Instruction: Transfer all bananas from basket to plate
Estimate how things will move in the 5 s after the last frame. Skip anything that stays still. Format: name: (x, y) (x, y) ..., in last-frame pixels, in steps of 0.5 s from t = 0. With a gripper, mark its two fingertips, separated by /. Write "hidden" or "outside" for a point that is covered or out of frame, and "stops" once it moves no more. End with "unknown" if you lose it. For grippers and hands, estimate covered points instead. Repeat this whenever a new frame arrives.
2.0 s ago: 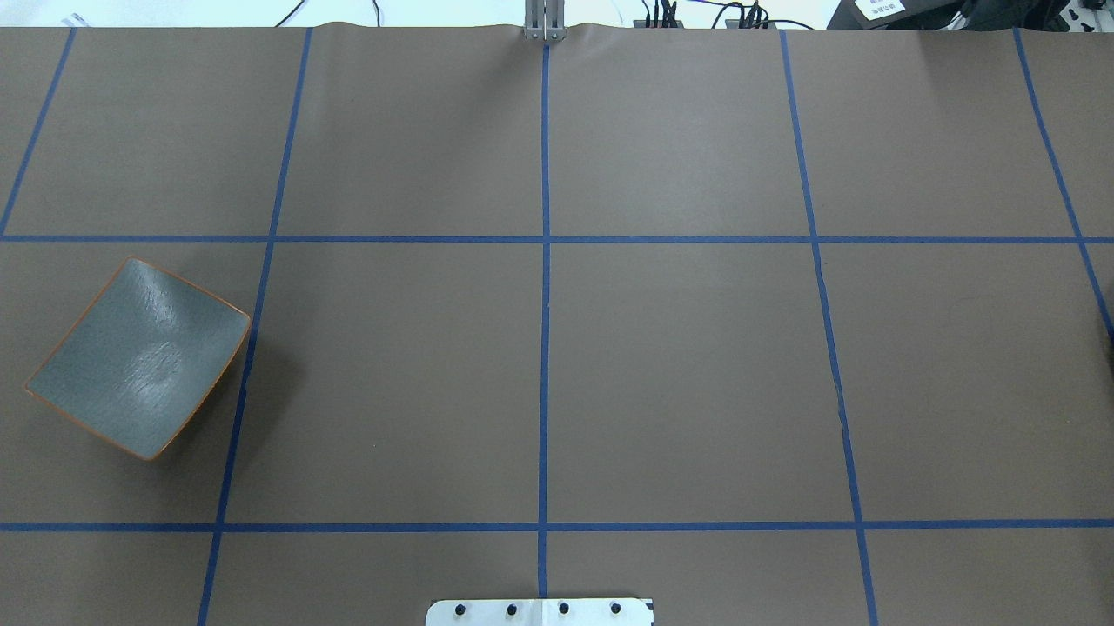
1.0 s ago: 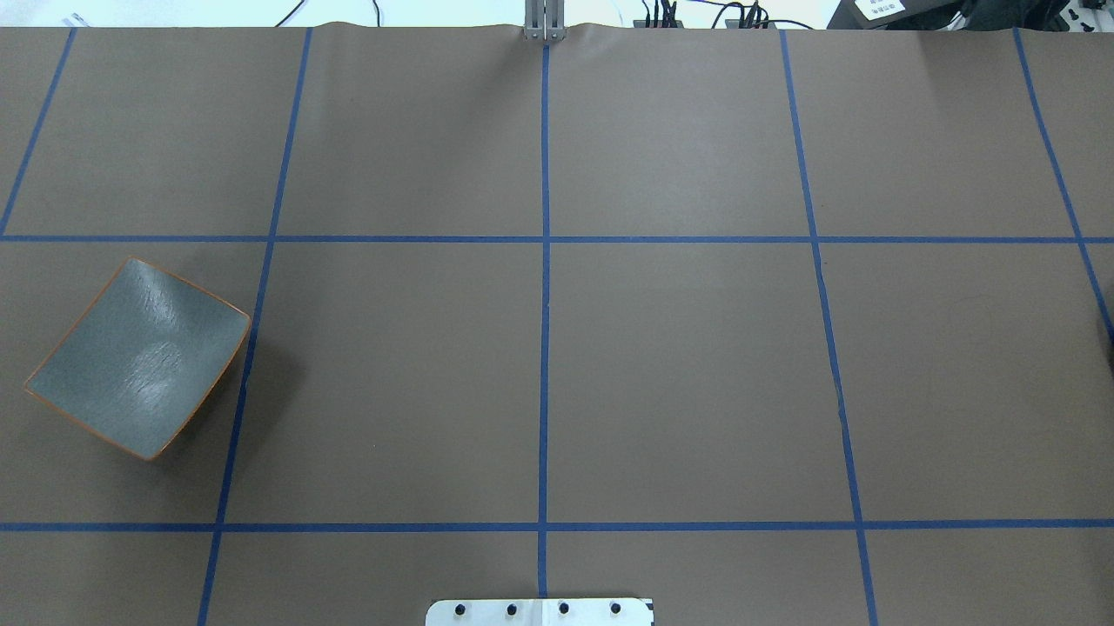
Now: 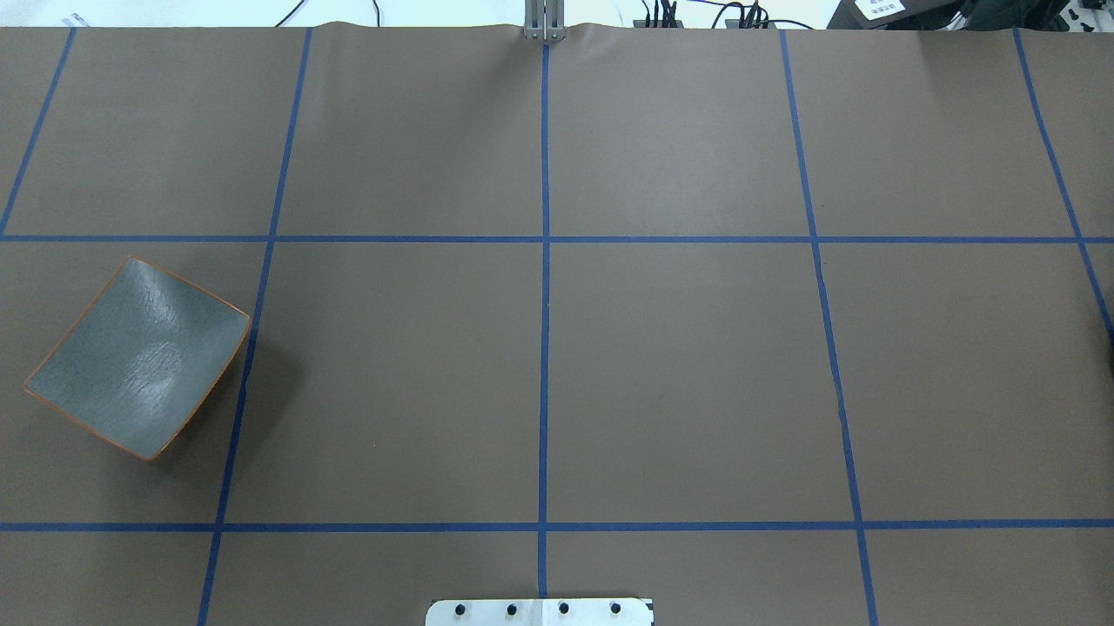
yellow banana: hidden (1111, 153) (905, 172) (769, 200) (652, 229) (535, 258) (503, 257) (495, 254) (494, 254) (493, 255) (424, 280)
robot's left gripper: outside outside/(8, 156) (124, 135)/(181, 118) (265, 138)/(325, 117) (367, 167)/(429, 140) (434, 180)/(497, 144) (465, 210)/(527, 174) (479, 223)/(542, 187) (501, 222)/(534, 202) (502, 224)/(530, 207) (436, 242)/(462, 227)
robot's right gripper: outside outside (924, 203)/(950, 209) (672, 244)/(703, 250) (562, 273)/(596, 280) (504, 288)/(538, 297) (484, 284)/(519, 294) (475, 278)/(511, 288) (473, 277)/(509, 287) (473, 273)/(539, 292) (565, 278)/(633, 300)

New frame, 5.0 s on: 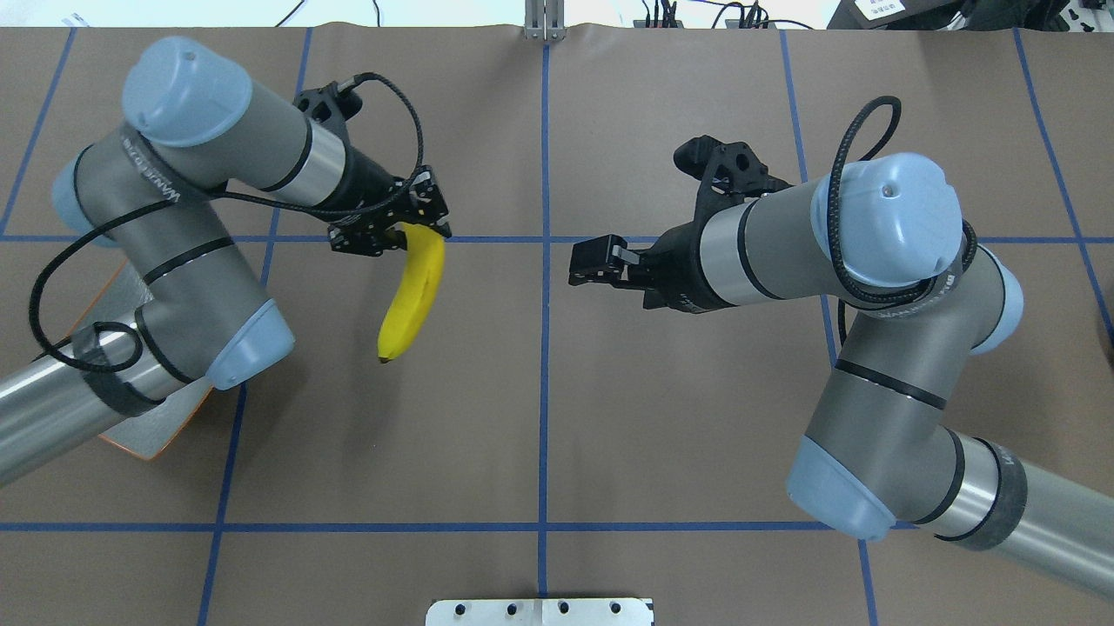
yellow banana: (414, 283) (295, 317) (218, 332) (163, 337) (131, 339) (134, 342) stops
robot's left gripper: (426, 246)/(452, 231) (284, 286)/(316, 279) (187, 309)/(223, 309) (138, 325)/(174, 327) (125, 315)/(161, 318) (116, 313)/(157, 317) (109, 290)/(190, 299) (140, 258)/(221, 261) (169, 252)/(247, 249) stops
robot's right gripper: (571, 277)/(638, 299) (605, 267)/(670, 290) (614, 268)/(678, 290) (621, 271)/(684, 293) (622, 272)/(684, 294) (622, 270)/(684, 292) (627, 270)/(688, 292) (693, 258)/(753, 281) (870, 215)/(932, 235) (1050, 254)/outside outside

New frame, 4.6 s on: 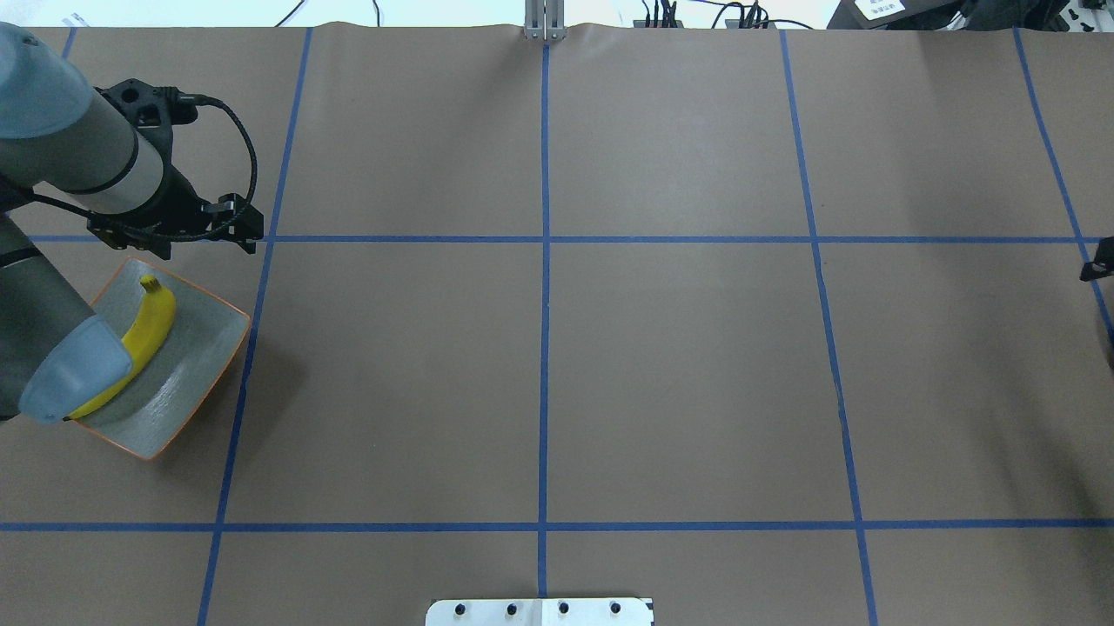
robot's right gripper: (1081, 275)/outside outside outside outside outside outside outside outside outside outside outside

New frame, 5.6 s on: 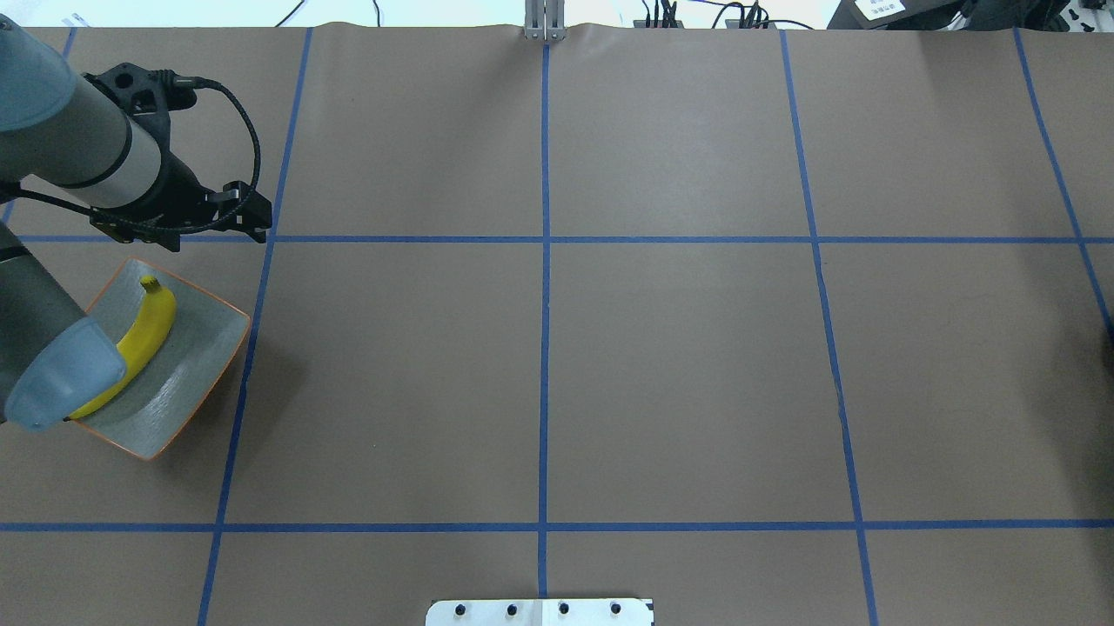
yellow banana: hidden (1048, 251) (834, 236) (677, 248) (600, 263) (523, 277) (482, 275) (461, 265) (451, 257) (434, 259) (417, 263)
robot's left gripper: (181, 243)/(260, 237) (225, 221)/(299, 207) (273, 200)/(339, 177) (312, 192)/(372, 168) (359, 201)/(413, 177) (404, 216)/(457, 188) (429, 221)/(483, 192) (439, 229)/(492, 199) (450, 236)/(496, 209) (469, 236)/(493, 222) (463, 239)/(487, 225)
robot's right gripper: outside (1023, 253)/(1048, 267) (792, 238)/(816, 251) (640, 278)/(666, 290) (557, 299)/(585, 312) (502, 295)/(531, 310) (470, 288)/(499, 305) (448, 273)/(478, 292) (440, 265)/(470, 285) (435, 261)/(467, 282) (447, 252)/(511, 294)

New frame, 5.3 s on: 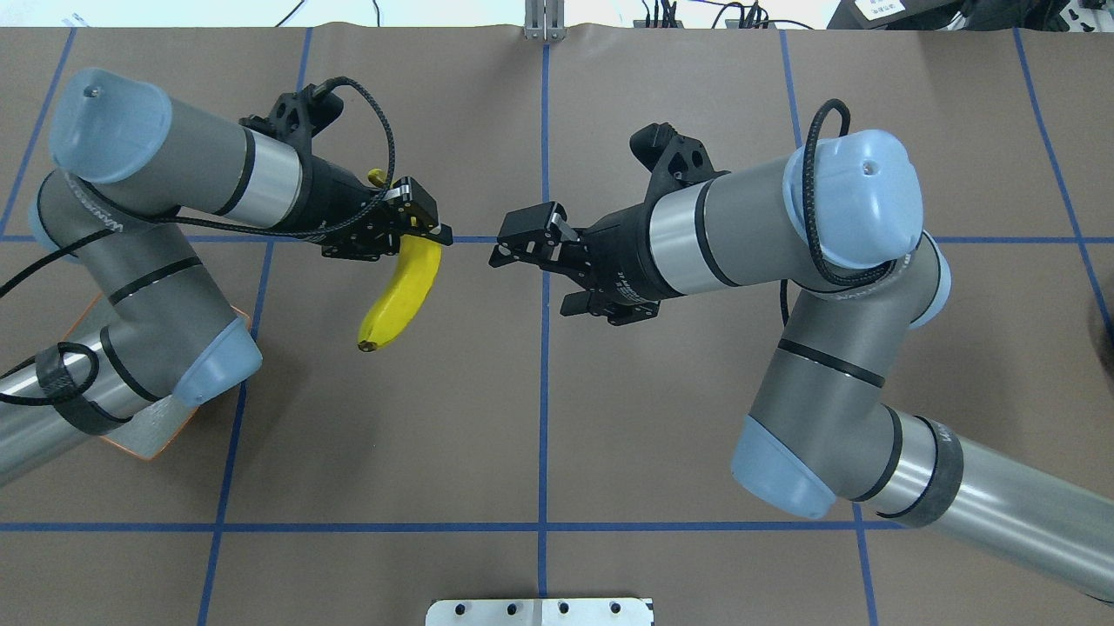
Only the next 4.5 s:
yellow banana: (406, 266) (290, 271) (207, 306) (145, 327) (140, 335) (140, 343) (150, 358) (154, 363) stops
robot's left gripper: (428, 249)/(452, 237) (308, 259)/(332, 255) (218, 295)/(242, 298) (169, 303)/(197, 311) (165, 314)/(193, 323) (164, 315)/(192, 326) (162, 314)/(194, 328) (146, 303)/(205, 332) (169, 291)/(228, 319) (188, 283)/(251, 305)
robot's right gripper: (494, 259)/(558, 304) (533, 256)/(593, 300) (540, 257)/(598, 301) (541, 255)/(600, 298) (543, 254)/(601, 297) (541, 252)/(599, 296) (540, 251)/(598, 295) (548, 251)/(603, 295) (598, 242)/(650, 287) (774, 229)/(824, 266)

